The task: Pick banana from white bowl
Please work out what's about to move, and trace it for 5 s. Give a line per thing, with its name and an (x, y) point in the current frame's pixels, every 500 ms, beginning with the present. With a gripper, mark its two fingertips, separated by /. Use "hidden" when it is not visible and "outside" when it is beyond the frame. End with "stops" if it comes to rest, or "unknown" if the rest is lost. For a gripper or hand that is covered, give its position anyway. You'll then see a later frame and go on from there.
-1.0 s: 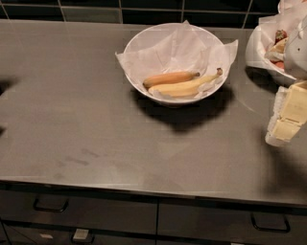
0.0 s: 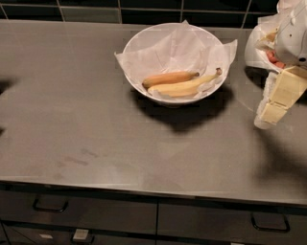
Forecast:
robot gripper: (261, 124)/(256, 45) (250, 118)/(248, 43) (224, 101)/(221, 37) (225, 101)/(224, 37) (217, 98)/(218, 45) (205, 95)/(206, 54) (195, 92)/(195, 54) (186, 90)/(186, 55) (182, 89)/(181, 55) (181, 95)/(181, 67) (178, 100)/(181, 72)

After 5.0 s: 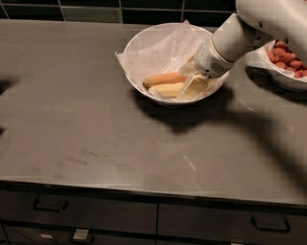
yellow banana: (186, 87) (186, 87) (186, 87) (186, 87) (186, 87) (188, 87) (190, 87) (192, 85) (194, 80) (198, 77) (207, 81)
robot gripper: (178, 100)/(181, 72) (177, 98)/(178, 68) (177, 98)/(177, 69) (177, 99)/(176, 72) (177, 99)/(176, 76) (180, 99)/(176, 79) (182, 98)/(177, 83) (182, 97)/(178, 82) (180, 92)/(178, 76) (182, 85)/(180, 68) (194, 86)/(191, 67)

